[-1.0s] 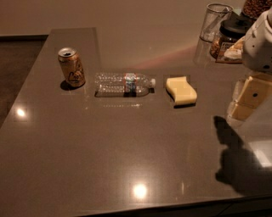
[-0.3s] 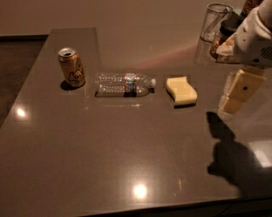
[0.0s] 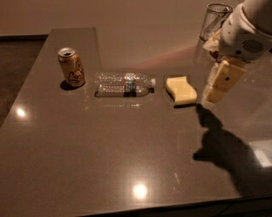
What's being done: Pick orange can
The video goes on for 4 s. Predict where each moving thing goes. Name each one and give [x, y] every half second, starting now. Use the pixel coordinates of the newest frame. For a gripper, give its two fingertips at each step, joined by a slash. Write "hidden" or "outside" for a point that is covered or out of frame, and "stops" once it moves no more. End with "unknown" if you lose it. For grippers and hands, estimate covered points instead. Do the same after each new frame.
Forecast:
orange soda can: [72, 68] [72, 68] [72, 68] [72, 68] [72, 68] [70, 68] [69, 69] [68, 66] [68, 58]
robot gripper: [205, 106]/[207, 91] [167, 91]/[170, 78] [132, 82]/[137, 70] [100, 77]/[106, 64] [68, 71]/[76, 58] [62, 72]/[71, 59] [57, 72]/[65, 60] [53, 70]/[62, 58] [54, 60]/[62, 49]

